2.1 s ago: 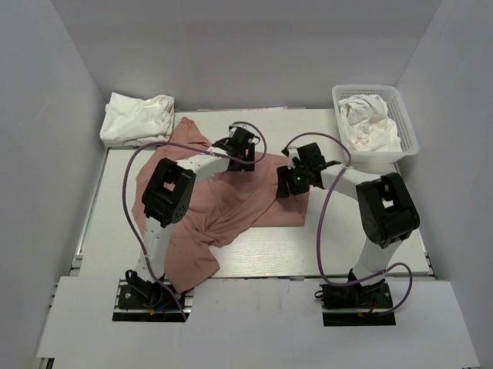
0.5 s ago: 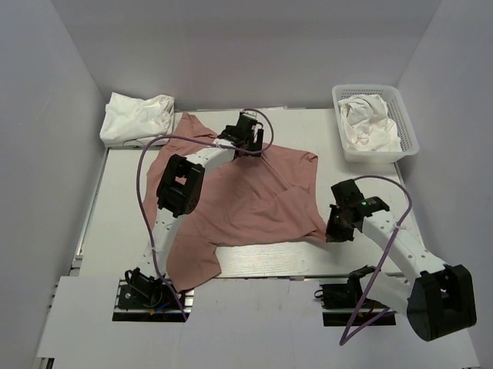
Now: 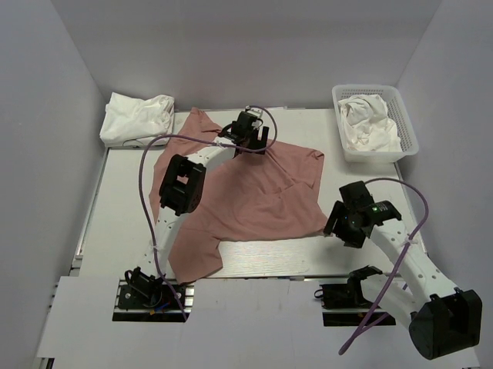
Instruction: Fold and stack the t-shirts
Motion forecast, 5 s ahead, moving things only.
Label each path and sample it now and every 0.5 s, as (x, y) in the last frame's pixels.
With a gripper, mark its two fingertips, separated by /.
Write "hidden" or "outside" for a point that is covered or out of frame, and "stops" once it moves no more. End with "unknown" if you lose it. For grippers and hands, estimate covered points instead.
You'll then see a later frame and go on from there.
dusty pink t-shirt: (226, 197) (229, 197) (230, 197) (232, 195) (235, 193) (235, 193) (235, 190) (235, 179) stops
robot's left gripper: (243, 145)/(263, 149) (222, 159)/(245, 160) (196, 170)/(220, 165) (192, 171)/(214, 168) (187, 175)/(209, 172) (187, 180)/(209, 176) (182, 184)/(203, 178) (184, 170)/(204, 164) (183, 166)/(205, 158) (187, 228)/(206, 217) (182, 230)/(201, 218)
robot's right gripper: (326, 235)/(344, 243) (318, 213)/(338, 220) (306, 167)/(325, 176) (295, 144)/(313, 153) (299, 134)/(318, 141) (297, 150)/(318, 153) (299, 148)/(319, 152) (301, 136)/(321, 141) (286, 140)/(307, 140) (307, 211)/(329, 218) (304, 210)/(325, 218)

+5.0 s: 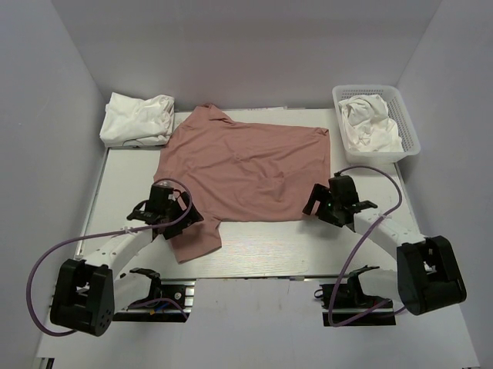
robot's left gripper: (182, 230)/(201, 218) (168, 241)/(187, 225) (174, 217)/(194, 203) (181, 208)/(200, 195) (178, 210)/(197, 197) (173, 213)/(193, 201) (179, 187)/(200, 177) (179, 188)/(200, 179) (178, 187)/(199, 178) (183, 184)/(204, 175) (185, 179)/(205, 170)
robot's right gripper: (304, 210)/(325, 218) (315, 221)/(334, 233) (304, 219)/(324, 228) (303, 211)/(322, 219) (312, 213)/(332, 225) (320, 221)/(341, 233) (319, 185)/(342, 192) (306, 170)/(328, 175) (306, 174)/(324, 178) (317, 179)/(340, 182) (333, 178)/(356, 181)

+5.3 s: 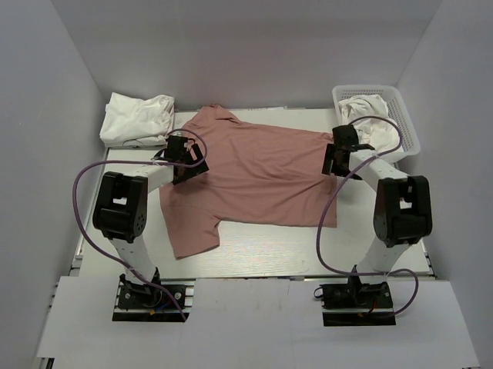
dusty pink t-shirt: (238, 178) (238, 178) (239, 178) (239, 178) (244, 179) (245, 179) (246, 180) (247, 182) stops
robot's left gripper: (186, 178)/(206, 169) (188, 178)/(208, 169) (191, 177)/(210, 168) (189, 172)/(209, 164) (189, 176)/(209, 168) (189, 180)/(208, 171) (189, 183)/(209, 174) (188, 182)/(208, 174) (190, 183)/(210, 175) (198, 160)/(217, 153) (197, 167)/(216, 159)
robot's right gripper: (331, 174)/(354, 178) (312, 184)/(332, 186) (315, 191)/(329, 193) (327, 189)/(327, 189) (335, 193)/(336, 193) (327, 186)/(351, 194) (305, 201)/(326, 209) (323, 220)/(343, 234) (324, 199)/(345, 212) (311, 189)/(331, 199) (337, 187)/(359, 196)

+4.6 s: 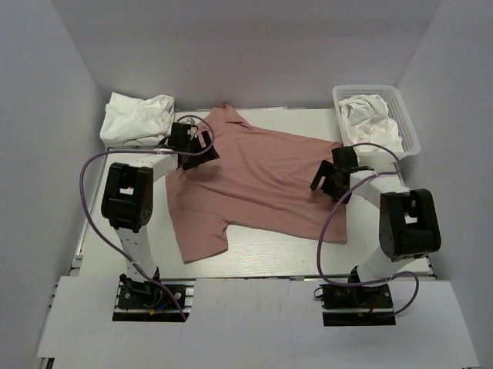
dusty pink t-shirt: (248, 185) (248, 185) (240, 187) (231, 189) (226, 190) (226, 191) (227, 190) (233, 184) (240, 173) (242, 168) (242, 168)
robot's left gripper: (199, 164)/(218, 157) (197, 167)/(216, 160) (186, 173)/(206, 164) (172, 179)/(191, 168) (170, 180)/(189, 169) (177, 180)/(196, 170) (185, 155)/(203, 146) (192, 146)/(209, 138) (202, 132)/(218, 124) (186, 161)/(206, 152) (185, 253)/(203, 240)
robot's right gripper: (314, 189)/(334, 199) (334, 184)/(356, 192) (302, 165)/(322, 168) (313, 169)/(334, 172) (332, 173)/(353, 180) (312, 164)/(333, 169) (294, 163)/(315, 167) (291, 144)/(310, 150) (299, 129)/(317, 135) (310, 131)/(331, 136) (317, 166)/(337, 174)

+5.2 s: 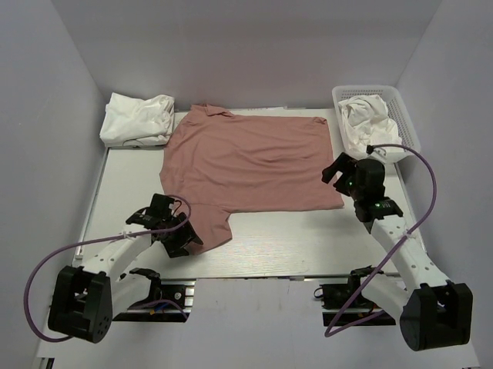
dusty pink t-shirt: (242, 168) (242, 168) (242, 170) (246, 174) (253, 174) (248, 165) (245, 160) (245, 159) (243, 165) (235, 195) (231, 211)
robot's left gripper: (189, 252)/(201, 243) (197, 250)/(197, 250) (198, 251)/(198, 251) (200, 262)/(200, 262) (216, 212)/(216, 212) (215, 156)/(215, 156) (201, 136)/(201, 136) (191, 130)/(209, 121) (193, 173)/(210, 164) (185, 216)/(202, 202) (169, 199)/(188, 184)
robot's right gripper: (324, 170)/(345, 181) (327, 194)/(347, 207) (335, 202)/(340, 206) (341, 224)/(341, 224) (335, 209)/(335, 209) (335, 175)/(335, 175) (335, 155)/(335, 155) (316, 151)/(336, 161) (295, 165)/(314, 172) (302, 206)/(322, 214) (303, 194)/(324, 200)

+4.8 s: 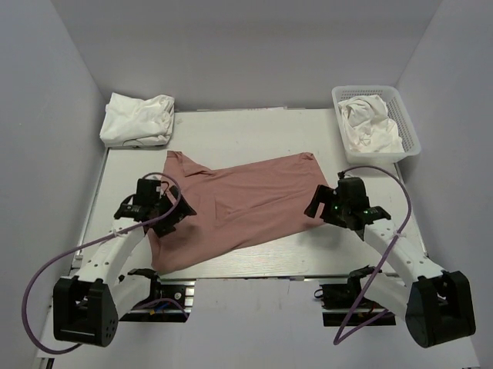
dusty pink t-shirt: (231, 211) (231, 211) (231, 211) (231, 211) (231, 211) (231, 212) (233, 214) (236, 218) stops
robot's left gripper: (176, 227)/(194, 213) (163, 164)/(181, 150) (164, 163)/(178, 153) (174, 154)/(174, 154) (174, 160)/(174, 160) (174, 169)/(174, 169) (172, 184)/(172, 184) (178, 231)/(178, 231) (172, 258)/(193, 242) (180, 226)/(198, 211) (179, 225)/(196, 210)
robot's right gripper: (306, 211)/(326, 218) (300, 173)/(321, 180) (297, 147)/(319, 154) (291, 142)/(311, 147) (296, 150)/(313, 154) (308, 154)/(308, 154) (317, 152)/(317, 152) (321, 158)/(321, 158) (317, 167)/(339, 172) (303, 152)/(325, 156) (287, 175)/(306, 181)

